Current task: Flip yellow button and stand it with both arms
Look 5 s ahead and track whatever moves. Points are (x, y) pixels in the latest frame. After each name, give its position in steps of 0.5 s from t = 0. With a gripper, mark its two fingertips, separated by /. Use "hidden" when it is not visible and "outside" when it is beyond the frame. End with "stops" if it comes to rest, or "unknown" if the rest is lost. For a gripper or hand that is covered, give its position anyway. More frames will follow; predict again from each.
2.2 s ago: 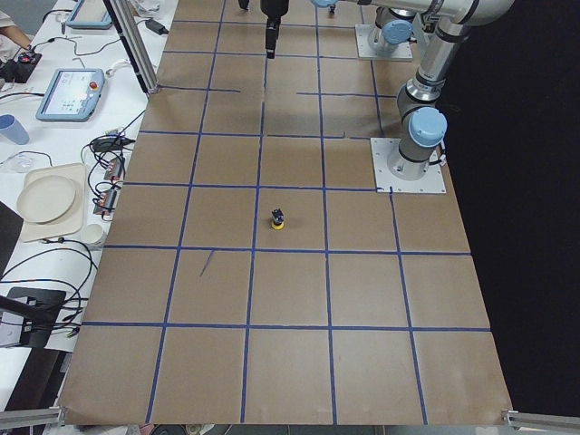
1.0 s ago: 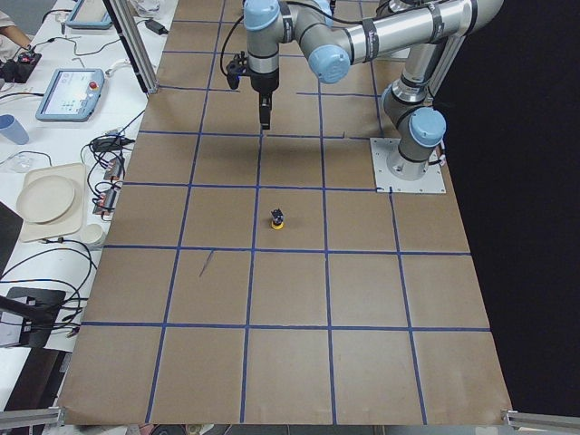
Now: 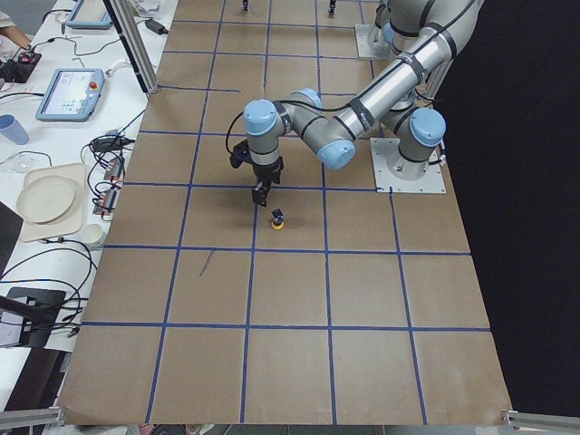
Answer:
yellow and black push button: (277, 219) (277, 219) (277, 219) (277, 219) (277, 219) (277, 219) (277, 193) (275, 136) hidden hidden hidden
robot's left gripper: (266, 205)/(277, 184) (264, 216)/(285, 201) (266, 217)/(291, 207) (271, 218)/(295, 208) (270, 219)/(293, 211) (274, 220)/(285, 217) (272, 202)/(281, 199) (273, 128)/(281, 124) (270, 48)/(279, 46) outside outside

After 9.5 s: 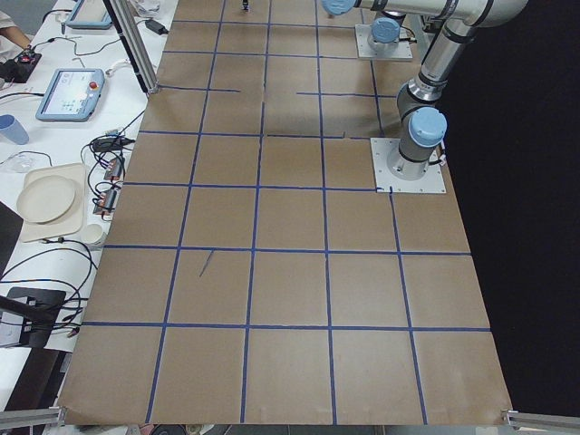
robot's left gripper: outside outside outside (256, 10)/outside (261, 49)/(263, 28) (267, 48)/(268, 31) (270, 56)/(271, 39) (264, 63)/(268, 46) (263, 66)/(266, 48) stops
robot's right gripper: outside outside outside outside outside outside outside outside outside (295, 3)/(289, 3) (295, 5)/(289, 4)

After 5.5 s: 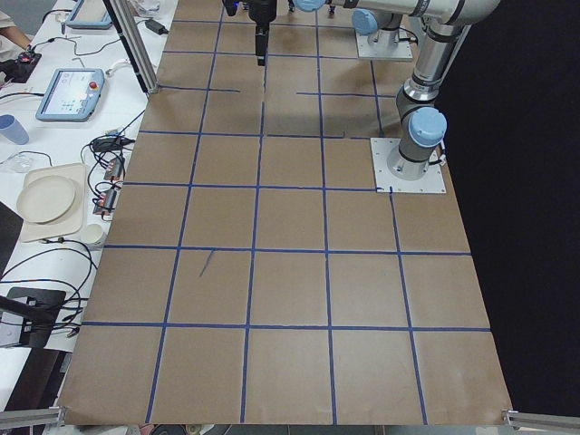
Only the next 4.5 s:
robot's right gripper: (295, 6)/(289, 6) (296, 7)/(289, 6) (298, 6)/(285, 5) outside outside outside outside outside outside outside

